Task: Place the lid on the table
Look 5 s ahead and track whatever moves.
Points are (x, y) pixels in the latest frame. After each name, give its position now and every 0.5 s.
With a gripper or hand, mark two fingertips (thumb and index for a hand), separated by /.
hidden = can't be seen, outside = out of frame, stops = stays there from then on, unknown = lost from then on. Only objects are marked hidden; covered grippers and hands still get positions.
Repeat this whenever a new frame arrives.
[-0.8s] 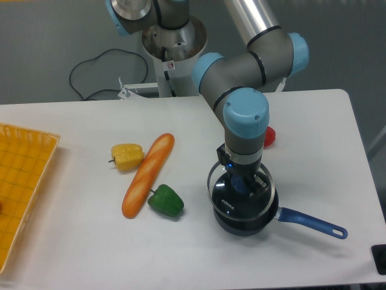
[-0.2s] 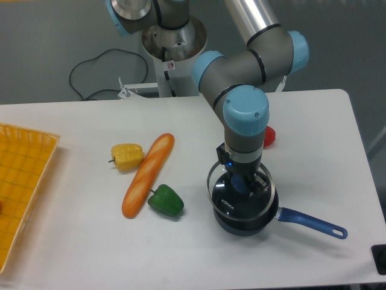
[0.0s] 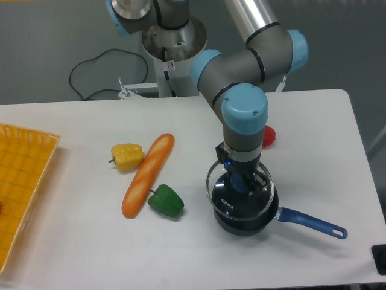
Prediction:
glass lid with blue knob: (240, 190) (232, 189) (213, 178) (200, 169) (188, 161) (191, 161) (194, 161) (200, 161) (204, 160) (207, 162) (208, 164)
dark saucepan with blue handle: (254, 205) (254, 205) (254, 205) (254, 205) (254, 205) (254, 205) (254, 205) (254, 205) (254, 205) (257, 206) (254, 214)
human hand: outside outside outside outside outside outside outside (242, 272)/(254, 256) (289, 240)/(302, 222) (285, 248)/(299, 237) (271, 261)/(286, 257)
gripper: (246, 189)/(236, 180) (238, 189)/(228, 180) (218, 177)/(208, 168) (196, 168)/(188, 159) (190, 164)/(182, 155) (192, 162)/(184, 153) (195, 164)/(188, 155) (202, 166)/(195, 156) (206, 165)/(200, 156) (208, 168)/(202, 158) (210, 171)/(201, 158)

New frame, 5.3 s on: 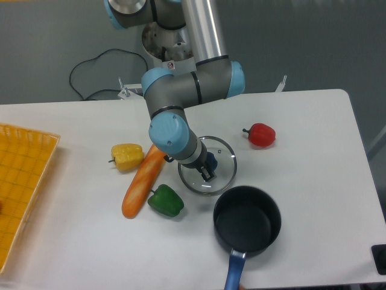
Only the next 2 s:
dark saucepan with blue handle: (245, 228) (178, 274) (114, 266) (115, 249) (116, 245)
gripper: (211, 172)/(201, 158) (211, 174)/(201, 158) (208, 177)/(197, 159) (208, 180)/(194, 157) (213, 186)/(197, 161)

